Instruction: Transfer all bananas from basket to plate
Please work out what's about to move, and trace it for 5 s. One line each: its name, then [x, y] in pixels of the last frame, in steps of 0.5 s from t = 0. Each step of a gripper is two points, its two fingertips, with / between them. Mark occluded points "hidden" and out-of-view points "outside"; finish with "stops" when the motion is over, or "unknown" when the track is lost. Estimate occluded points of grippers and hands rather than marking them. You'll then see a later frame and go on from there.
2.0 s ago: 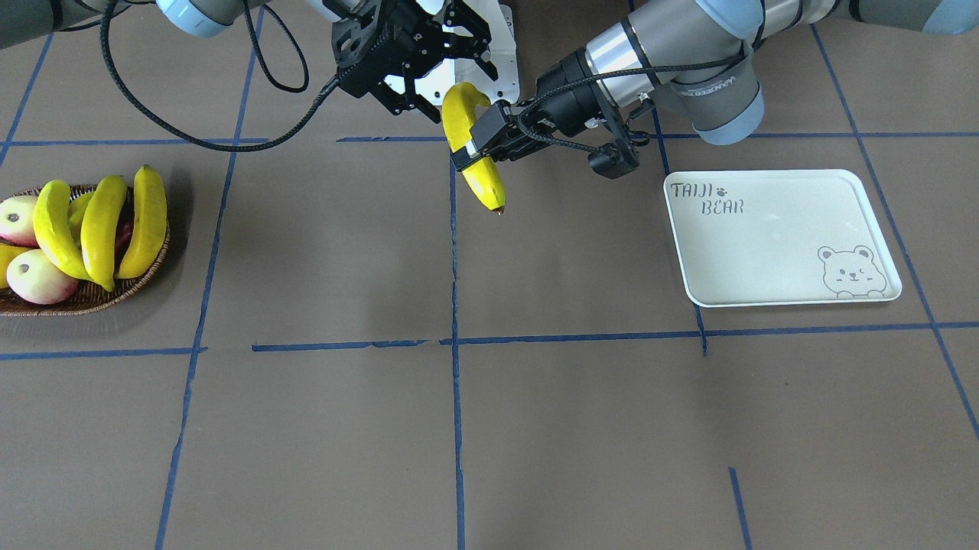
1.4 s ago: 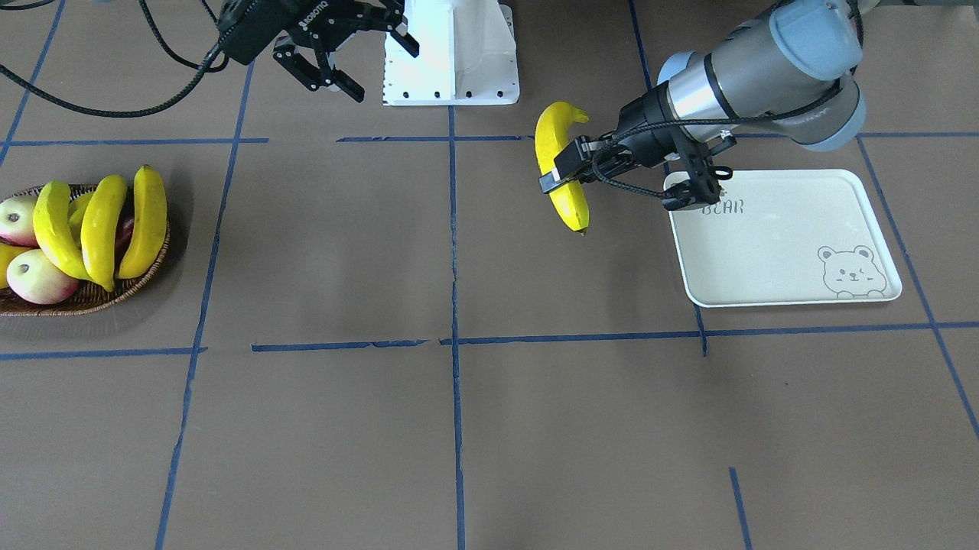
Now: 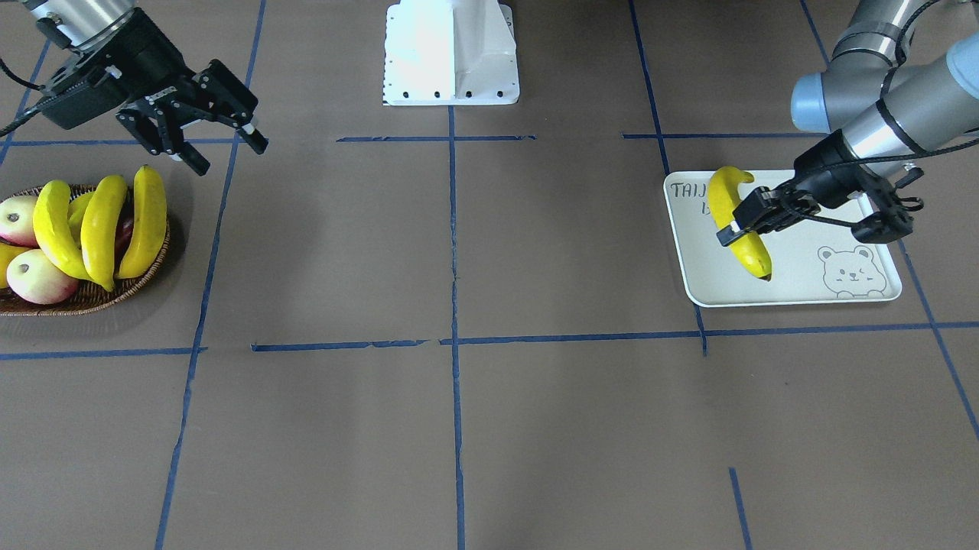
yellow banana: [734, 223] [797, 231] [818, 238] [832, 244] [847, 251] stops
robot's left gripper: [735, 242]/[722, 241] [803, 253]/[789, 256] [837, 243]/[823, 248] [857, 263]/[842, 269] [862, 264]/[845, 269] [879, 255]/[837, 267] [892, 247]/[849, 256] [877, 228]/[834, 230] [857, 213]/[816, 213] stops
robot's right gripper: [258, 154]/[205, 173] [177, 189]/[119, 203] [155, 200]/[96, 211] [151, 200]/[93, 211] [137, 193]/[80, 205] [133, 192]/[77, 204] [101, 200]/[42, 211] [84, 204]/[22, 215] [160, 193]/[103, 207] [189, 195]/[132, 206] [194, 195]/[136, 204]

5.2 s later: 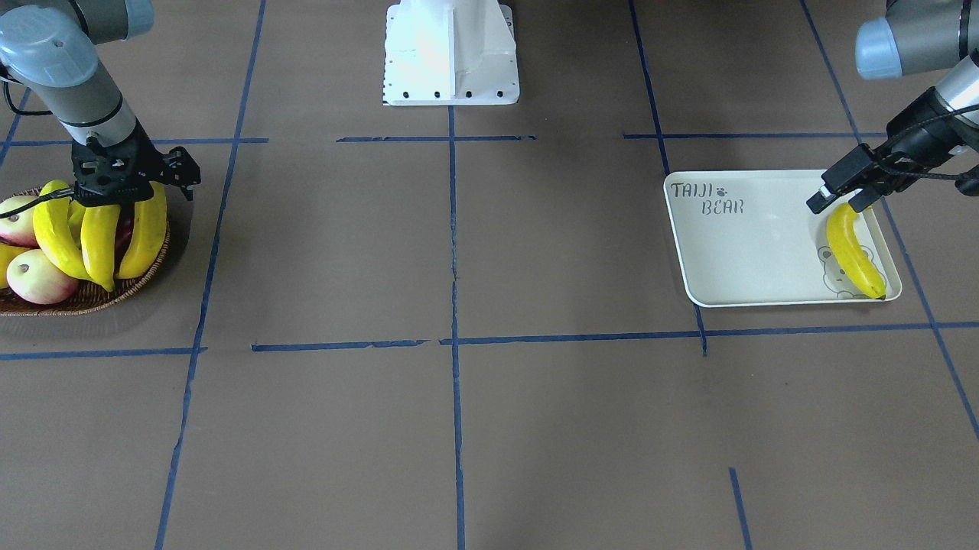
yellow banana: [147, 223] [147, 223] [146, 225] [146, 228] [142, 231] [137, 234] [158, 230] [216, 208] [283, 182] [339, 153] [393, 125]
robot's left gripper: [852, 209]/[813, 209] [852, 209]/[812, 209] [851, 210]/[812, 211] [845, 210]/[806, 211] [829, 210]/[790, 212] [827, 212]/[788, 214] [827, 214]/[788, 216] [804, 217]/[767, 219] [677, 196]/[639, 198] [591, 173]/[552, 168] [510, 152]/[472, 144]
robot's right gripper: [191, 195]/[133, 203] [191, 195]/[134, 200] [191, 196]/[136, 201] [179, 201]/[143, 205] [167, 205]/[136, 209] [166, 198]/[135, 203] [186, 193]/[154, 199] [237, 175]/[206, 185] [312, 138]/[283, 151] [368, 94]/[341, 111] [419, 70]/[394, 90]

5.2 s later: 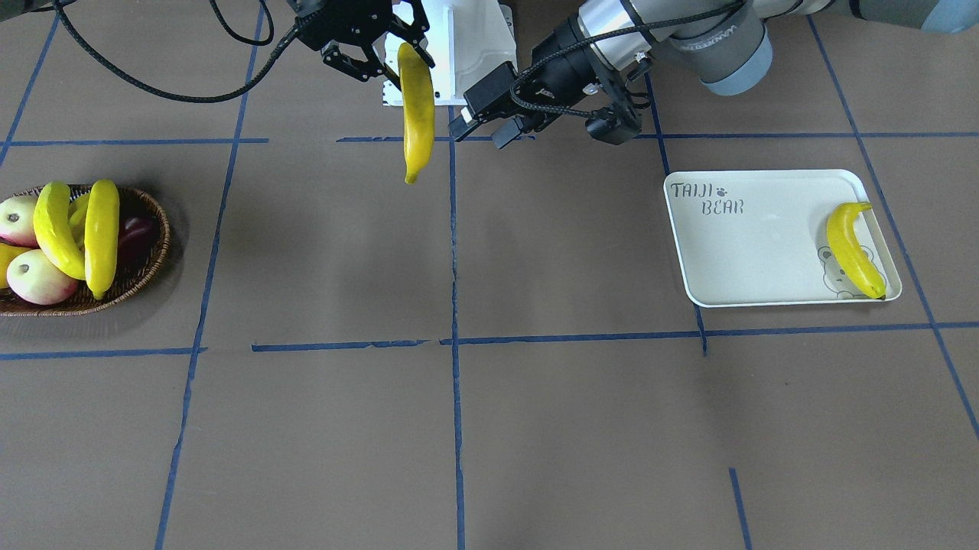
yellow banana: [416, 113] [427, 106] [431, 104] [434, 103] [441, 111] [470, 128] [578, 169] [686, 210] [746, 228] [782, 234] [813, 240]
robot's left gripper: [494, 143]/[455, 135] [463, 129]/[422, 118] [446, 119]/[408, 109] [435, 118]/[414, 112] [437, 119]/[416, 113] [459, 146]/[439, 143] [561, 198]/[543, 199] [679, 229]/[659, 231] [785, 236]/[761, 238] [811, 237]/[786, 241] [823, 242]/[797, 246]
robot's right gripper: [431, 64]/[406, 85] [441, 56]/[416, 78] [442, 54]/[417, 76] [442, 53]/[417, 76] [448, 34]/[401, 78] [439, 9]/[389, 59] [391, 32]/[340, 75] [346, 81]/[292, 113] [325, 109]/[269, 135] [319, 117]/[263, 142] [318, 118]/[262, 142]

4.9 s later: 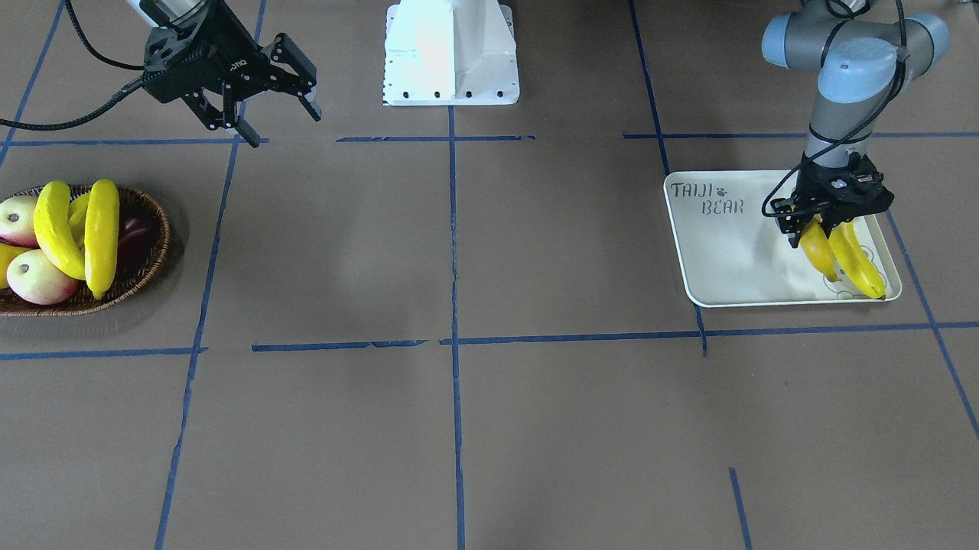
yellow banana: [101, 238] [101, 238] [101, 238] [101, 238] [101, 238] [101, 239] [101, 240] [101, 241] [89, 232] [137, 207] [259, 169]
robot's left gripper: [821, 241]/[795, 246] [830, 242]/[798, 247] [831, 229]/[776, 235] [789, 193]/[733, 195] [722, 182]/[668, 184] [686, 176]/[633, 178] [683, 176]/[630, 177] [680, 175]/[627, 176] [670, 173]/[617, 172] [664, 173]/[611, 171] [618, 169]/[564, 165]
robot's right gripper: [318, 118]/[262, 142] [318, 117]/[262, 141] [309, 120]/[253, 144] [250, 147]/[192, 161] [178, 185]/[118, 185] [149, 196]/[84, 197] [141, 208]/[77, 210] [131, 211]/[90, 214] [119, 204]/[89, 207] [160, 169]/[130, 175] [292, 121]/[264, 132]

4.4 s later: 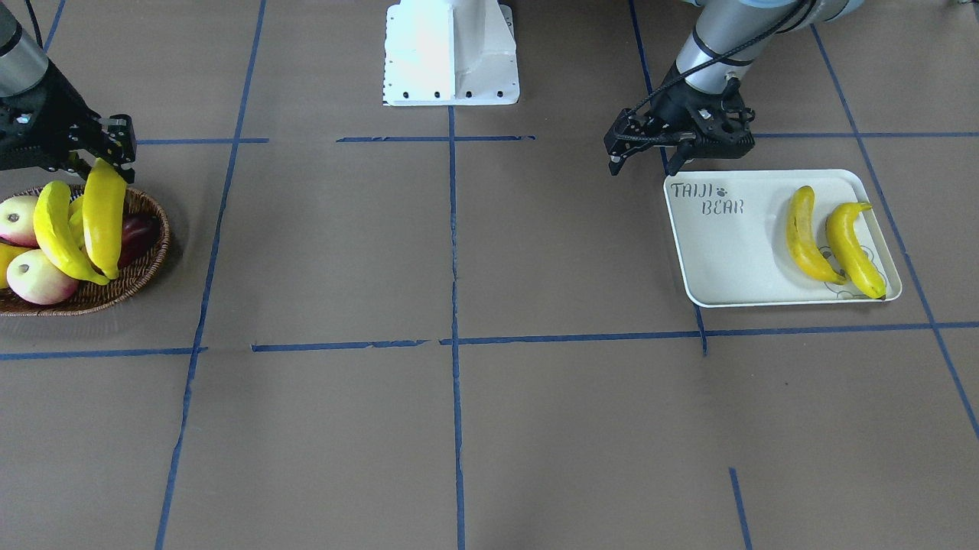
yellow banana: [104, 217] [226, 179] [346, 142] [414, 131] [441, 121] [448, 119] [448, 119] [447, 119] [459, 128] [489, 151] [606, 200]
robot's left gripper: [668, 173]/[615, 172] [633, 171]/[579, 168] [570, 176]/[526, 168] [529, 169]/[498, 161] [494, 160]/[463, 151] [473, 148]/[440, 139] [458, 137]/[426, 128] [443, 136]/[426, 131] [446, 139]/[428, 134] [482, 168]/[466, 165] [603, 221]/[586, 224]
robot's right gripper: [133, 178]/[103, 182] [254, 137]/[225, 147] [368, 96]/[341, 109] [432, 90]/[407, 104] [459, 80]/[435, 95] [464, 77]/[439, 93] [463, 81]/[438, 97] [462, 83]/[437, 98] [469, 66]/[423, 96] [439, 42]/[385, 79] [395, 49]/[338, 78]

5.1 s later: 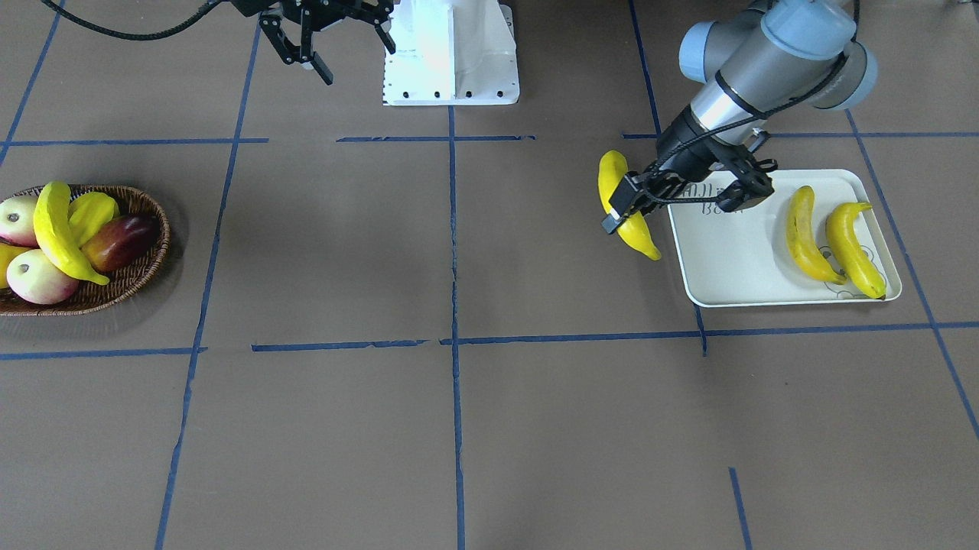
yellow banana: [623, 206] [681, 219] [740, 232] [771, 243] stops
robot's left gripper: [619, 225]/[602, 228] [722, 234]/[704, 239] [757, 248]/[738, 254] [783, 257]/[758, 263] [782, 236]/[738, 242] [745, 202]/[702, 198] [737, 206]/[692, 199] [732, 215]/[685, 205] [727, 220]/[679, 211] stops
robot's right gripper: [392, 52]/[335, 80] [369, 75]/[311, 97] [364, 85]/[305, 105] [361, 87]/[303, 107] [342, 98]/[283, 116] [267, 127]/[204, 139] [161, 143]/[95, 154] [88, 169]/[22, 183] [78, 197]/[21, 216] [76, 209]/[20, 228] [77, 212]/[22, 230]

